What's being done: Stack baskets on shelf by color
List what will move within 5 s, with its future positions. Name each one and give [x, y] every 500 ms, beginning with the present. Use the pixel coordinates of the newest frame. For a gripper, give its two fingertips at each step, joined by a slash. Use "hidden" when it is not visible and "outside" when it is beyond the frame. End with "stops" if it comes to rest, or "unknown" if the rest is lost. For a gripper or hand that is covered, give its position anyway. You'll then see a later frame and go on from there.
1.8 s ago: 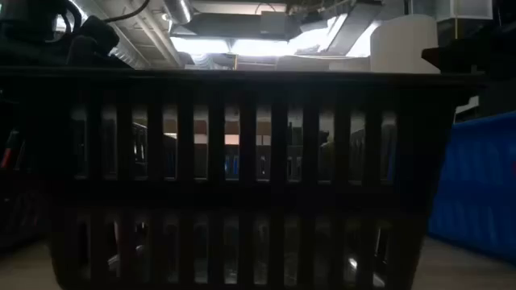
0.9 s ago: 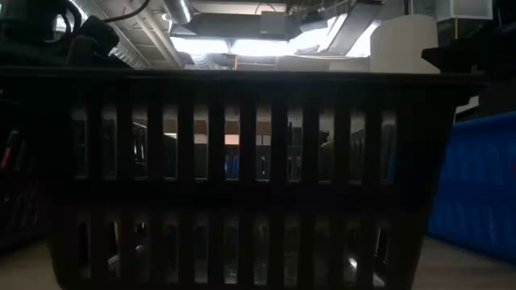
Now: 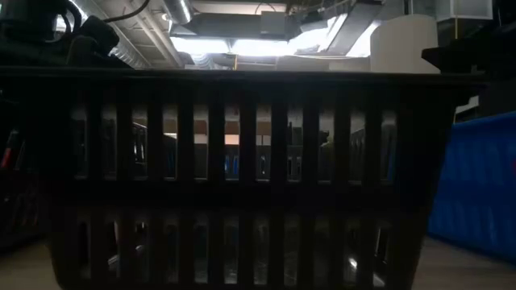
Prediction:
left gripper: [141, 85]/[149, 83] [141, 85]/[149, 83] [141, 85]/[149, 83] [141, 85]/[149, 83] [141, 85]/[149, 83] [141, 85]/[149, 83] [141, 85]/[149, 83] [147, 74]/[153, 72] [161, 50]/[158, 32] [166, 41]/[167, 29] [171, 33]/[175, 26]
right gripper: [422, 56]/[424, 51] [422, 56]/[424, 51] [422, 56]/[424, 51] [422, 56]/[424, 51] [422, 56]/[424, 51] [422, 56]/[424, 51] [422, 56]/[424, 51] [426, 39]/[429, 34] [433, 4]/[439, 2] [437, 10]/[447, 9] [441, 16]/[456, 17]

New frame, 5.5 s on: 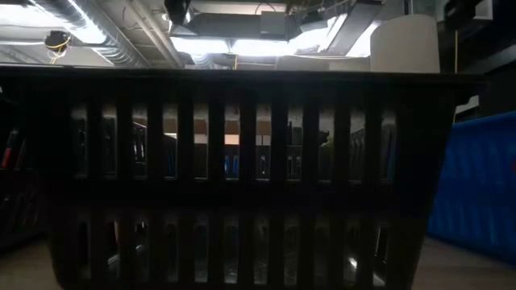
blue plastic basket: hidden hidden hidden hidden [486, 121] [358, 32] hidden hidden hidden hidden hidden
left gripper: [176, 24]/[184, 23] [158, 22]/[211, 31] [158, 22]/[211, 31] [159, 23]/[213, 31] [160, 16]/[211, 31] [152, 40]/[167, 42] [146, 59]/[154, 57] [141, 75]/[152, 71] [137, 87]/[150, 82] stops
right gripper: [445, 23]/[464, 24] [472, 72]/[496, 72] [480, 114]/[504, 114] [476, 126]/[490, 126] [476, 102]/[483, 102] outside outside outside [282, 90]/[288, 90] [276, 90]/[283, 90] [268, 89]/[287, 90]

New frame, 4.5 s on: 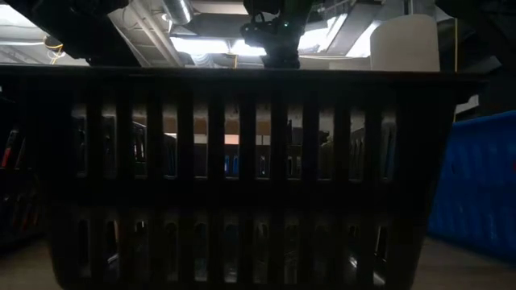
blue plastic basket: [216, 171] [216, 171] [216, 171] [216, 171] [216, 171] [216, 171] [216, 169] [212, 106] [223, 40] [251, 79] [252, 83]
left gripper: [137, 87]/[150, 82] [137, 87]/[150, 82] [138, 87]/[151, 82] [140, 87]/[153, 82] [135, 70]/[143, 66] [125, 71]/[131, 67] [116, 88]/[124, 84] stops
right gripper: [276, 90]/[283, 90] [268, 89]/[287, 90] [271, 64]/[281, 64] [271, 68]/[279, 69] [253, 94]/[269, 94] [235, 124]/[257, 124] [228, 149]/[248, 149] [231, 97]/[238, 97] [238, 40]/[244, 40] [257, 77]/[263, 78] [260, 77]/[271, 78]

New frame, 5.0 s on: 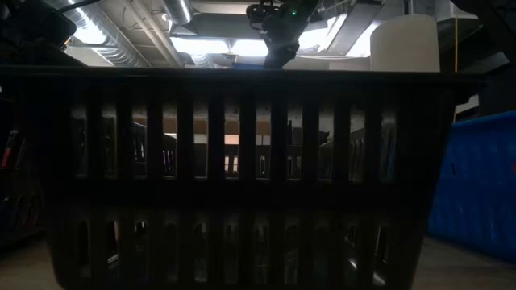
right gripper: [260, 77]/[271, 78] [300, 57]/[309, 58] [340, 38]/[347, 39] [435, 28]/[449, 28] [456, 39]/[474, 41] [464, 52]/[484, 55] [476, 58]/[496, 60] [480, 105]/[500, 105] [439, 117]/[446, 117] outside outside

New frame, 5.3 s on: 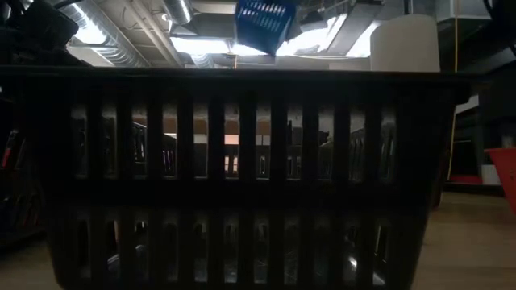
blue plastic basket: [264, 25] [255, 66] [261, 75] hidden hidden hidden hidden hidden hidden hidden hidden
left gripper: [113, 90]/[121, 86] [113, 90]/[121, 86] [113, 90]/[121, 86] [113, 90]/[121, 86] [113, 90]/[121, 86] [113, 90]/[121, 86] [113, 90]/[121, 86] [90, 64]/[131, 51] [89, 81]/[103, 80] [58, 101]/[82, 99] [52, 114]/[77, 110]
right gripper: [274, 2]/[280, 3] [254, 56]/[259, 57] [260, 64]/[265, 64] [260, 66]/[265, 67] [260, 67]/[267, 69] [260, 69]/[268, 70] [310, 48]/[315, 48] [401, 69]/[406, 71] [386, 81]/[396, 84] [388, 91]/[401, 92] [393, 93]/[406, 95]

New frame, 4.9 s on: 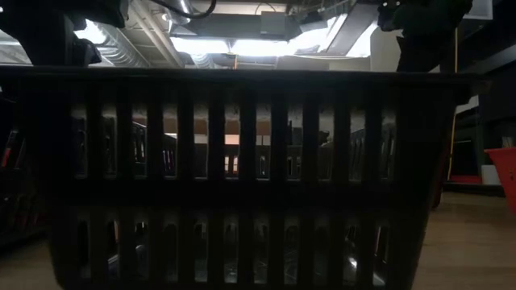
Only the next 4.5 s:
red plastic basket: [24, 177] [25, 176] [46, 146] [127, 56] [138, 80] hidden hidden hidden hidden hidden
left gripper: [56, 105]/[82, 101] [41, 141]/[60, 138] [56, 123]/[62, 122] [109, 53]/[114, 52] [128, 72]/[133, 72] [133, 89]/[138, 89] [131, 92]/[140, 92] [118, 91]/[130, 89] [120, 85]/[131, 83] [137, 52]/[143, 50]

